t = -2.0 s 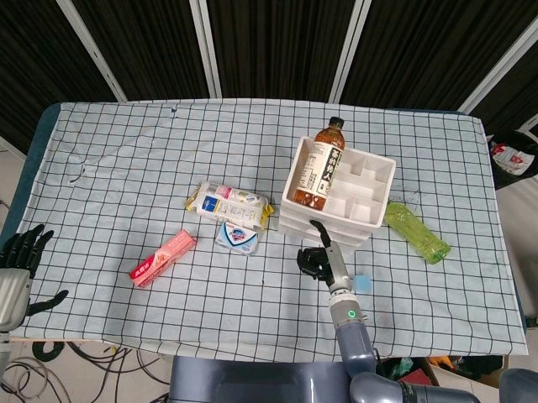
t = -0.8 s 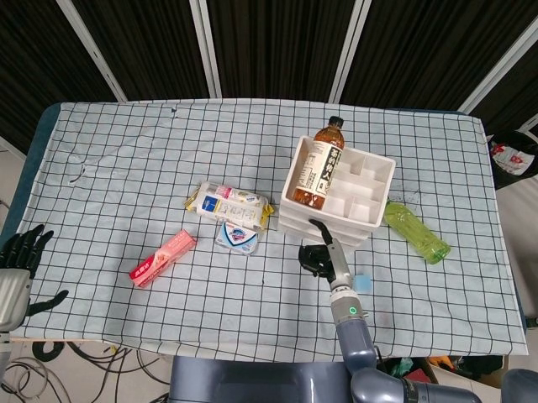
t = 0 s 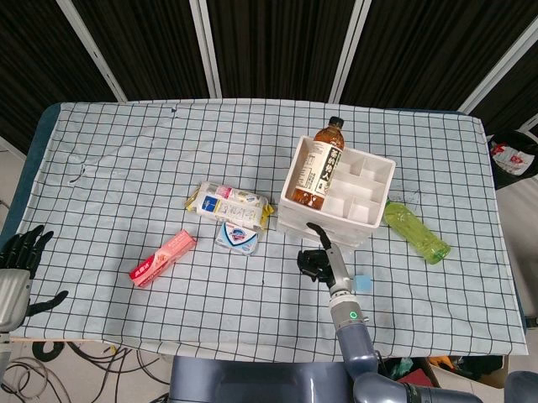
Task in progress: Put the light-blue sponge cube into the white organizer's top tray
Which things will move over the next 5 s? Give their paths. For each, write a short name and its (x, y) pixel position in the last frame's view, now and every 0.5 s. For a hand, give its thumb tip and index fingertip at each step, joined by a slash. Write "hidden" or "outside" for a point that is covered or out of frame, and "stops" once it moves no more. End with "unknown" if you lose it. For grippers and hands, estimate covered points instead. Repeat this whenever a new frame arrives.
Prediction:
clear plastic drawer: (329, 209) (326, 215) (326, 215) (326, 215) (326, 215) (325, 218) (321, 226) (317, 235) stops
right robot hand: (300, 251)/(307, 224) (297, 260)/(303, 233) (295, 271)/(304, 237) (306, 274)/(308, 239) (323, 268)/(322, 235) (331, 266)/(329, 239) (327, 271)/(321, 253) (322, 285)/(321, 256) (326, 297)/(335, 245) (369, 297)/(382, 243) (396, 312)/(409, 264)

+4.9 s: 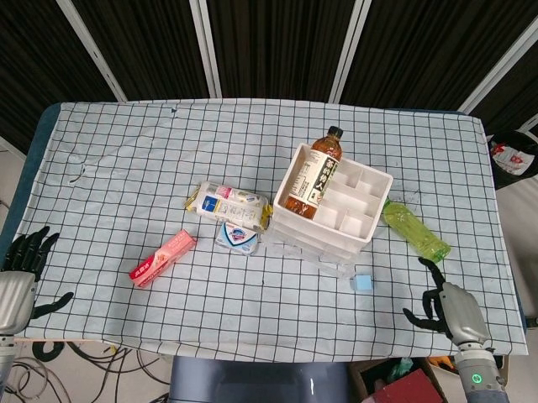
light-blue sponge cube: (361, 283) (361, 283) (361, 283) (361, 283) (361, 283) (356, 286) (372, 288) (383, 285) (354, 278) (336, 259) (335, 247)
right robot hand: (404, 310)/(419, 259) (371, 315)/(377, 278) (366, 302)/(373, 272) (362, 296)/(369, 268) (363, 293)/(368, 269) (358, 295)/(364, 279) (372, 296)/(377, 279) (384, 294)/(388, 275) (357, 288)/(358, 268) (338, 269)/(341, 248) (336, 258)/(339, 237)

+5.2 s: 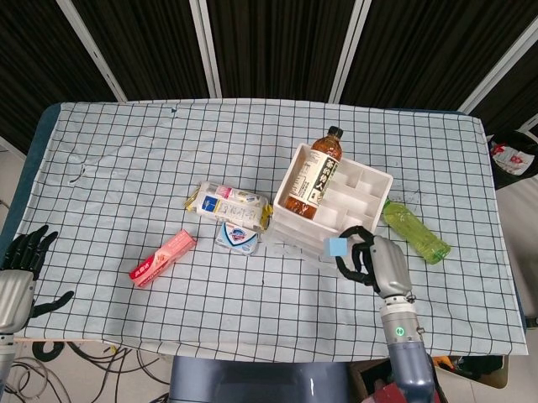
light-blue sponge cube: (336, 247) (331, 257) (331, 257) (331, 257) (331, 257) (331, 257) (332, 255) (335, 245) hidden hidden hidden
clear plastic drawer: (317, 235) (317, 235) (317, 235) (317, 235) (317, 235) (317, 235) (318, 233) (323, 223) (327, 213) stops
right robot hand: (338, 257)/(340, 237) (337, 258)/(339, 229) (332, 281)/(340, 285) (315, 307)/(328, 315) (293, 308)/(306, 315) (275, 299)/(287, 306) (271, 283)/(283, 290) (279, 268)/(290, 274) (292, 256)/(302, 263) (308, 261)/(318, 268) (353, 279)/(362, 285)

